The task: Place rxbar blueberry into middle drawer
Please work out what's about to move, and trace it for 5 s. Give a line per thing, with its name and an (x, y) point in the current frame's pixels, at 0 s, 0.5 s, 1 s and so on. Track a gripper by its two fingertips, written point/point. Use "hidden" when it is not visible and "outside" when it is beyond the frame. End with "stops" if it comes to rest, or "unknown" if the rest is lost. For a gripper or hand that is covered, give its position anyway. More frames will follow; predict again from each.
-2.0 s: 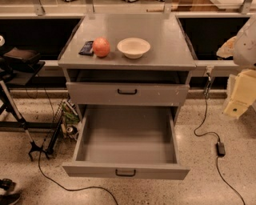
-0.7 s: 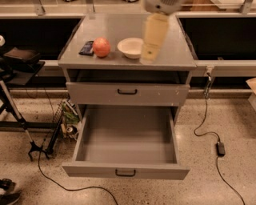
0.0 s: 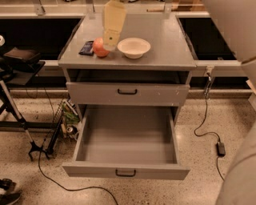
robot gripper with yellow fingers: (109, 49)/(114, 8) (108, 49)/(113, 8) (92, 55)/(102, 12) (69, 57)/(89, 17) (54, 57)/(81, 21) (54, 57)/(83, 21) (55, 57)/(88, 23) (61, 54)/(93, 25) (63, 50)/(97, 25) (66, 47)/(100, 25) (69, 46)/(104, 26)

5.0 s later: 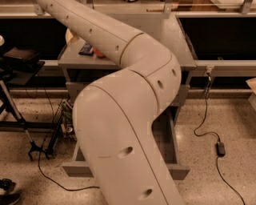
robot gripper with yellow fingers: (69, 46)/(104, 26) (76, 45)/(110, 29) (82, 46)/(114, 32) (79, 46)/(112, 34) (74, 45)/(110, 36) (70, 45)/(108, 36) (67, 45)/(105, 33) (66, 50)/(103, 36) (68, 53)/(103, 38) (68, 55)/(103, 39) (70, 57)/(104, 38)

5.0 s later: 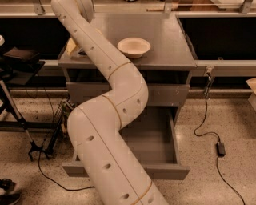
robot gripper with yellow fingers: (70, 57)/(104, 38) (70, 53)/(105, 33) (71, 50)/(106, 30) (75, 49)/(109, 28) (76, 49)/(110, 30) (77, 49)/(112, 33) (76, 48)/(112, 34) (73, 49)/(109, 35) (70, 51)/(106, 36) (66, 52)/(101, 38) (65, 54)/(100, 40)

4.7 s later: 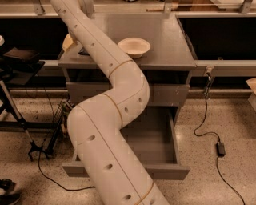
robot gripper with yellow fingers: (65, 53)/(100, 39) (64, 55)/(99, 41) (64, 57)/(98, 43) (65, 58)/(99, 43) (66, 59)/(99, 43) (67, 60)/(98, 43) (64, 59)/(98, 43) (62, 58)/(97, 43) (62, 56)/(98, 44) (63, 54)/(98, 44) (64, 53)/(99, 45)

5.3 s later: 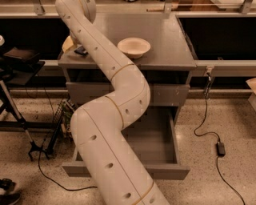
dark blue snack bar: (84, 49) (84, 49) (84, 49) (82, 50) (80, 51) (80, 51) (80, 51) (80, 49) (80, 44) (81, 41) (78, 39)
robot gripper with yellow fingers: (65, 53)/(100, 46) (66, 52)/(101, 47) (66, 52)/(101, 48) (71, 54)/(93, 49) (72, 53)/(88, 50) (73, 53)/(88, 50) (73, 53)/(87, 50) (73, 51)/(87, 48) (73, 46)/(87, 43) (74, 42)/(88, 39) (71, 41)/(85, 38)

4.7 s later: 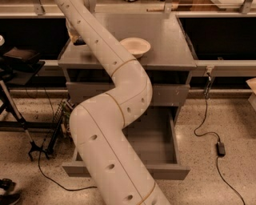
dark blue snack bar: (81, 40) (76, 39) (75, 39) (76, 39) (77, 39) (74, 40) (71, 41) (68, 42) (65, 44) (61, 45) (68, 42)
robot gripper with yellow fingers: (74, 42)/(88, 39) (69, 40)/(83, 38) (68, 40)/(82, 37) (69, 40)/(83, 38) (70, 41)/(84, 38) (67, 42)/(81, 39) (64, 42)/(78, 40) (60, 43)/(75, 40) (57, 45)/(71, 42) (53, 46)/(68, 43) (59, 43)/(74, 39)

